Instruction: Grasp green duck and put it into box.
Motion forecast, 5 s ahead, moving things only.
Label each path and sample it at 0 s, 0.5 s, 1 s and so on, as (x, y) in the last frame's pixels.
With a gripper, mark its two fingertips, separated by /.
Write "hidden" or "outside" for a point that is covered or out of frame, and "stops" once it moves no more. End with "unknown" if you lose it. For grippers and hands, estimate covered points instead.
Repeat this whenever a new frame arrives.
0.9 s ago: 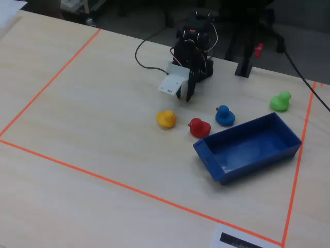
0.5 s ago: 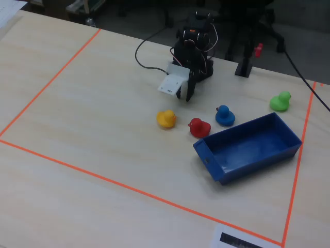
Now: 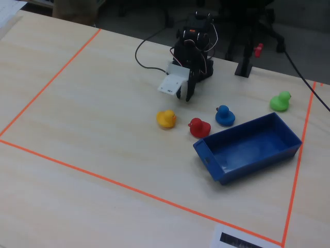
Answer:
black robot gripper: (179, 98)/(187, 101) (179, 98)/(187, 101) (179, 98)/(187, 101) (179, 98)/(187, 101) (178, 98)/(186, 101) (175, 95)/(183, 99) (193, 91)/(202, 93) (226, 86)/(236, 85) (259, 81)/(270, 77) (277, 83)/(289, 78) (279, 89)/(293, 83)

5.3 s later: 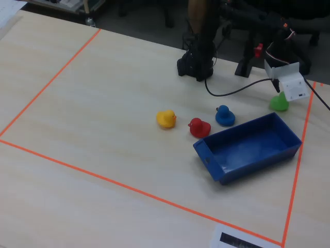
green rubber duck: (280, 102) (280, 102) (279, 92) (278, 83) (262, 106) (253, 142) (254, 148) (248, 146) stops
black robot gripper: (278, 92)/(294, 87) (277, 98)/(292, 93) (276, 89)/(290, 85) (276, 80)/(288, 76) (259, 100)/(273, 99) (251, 133)/(266, 130) (223, 106)/(241, 104) (180, 73)/(188, 74) (171, 83)/(175, 84) (175, 99)/(179, 100) (176, 98)/(179, 99)

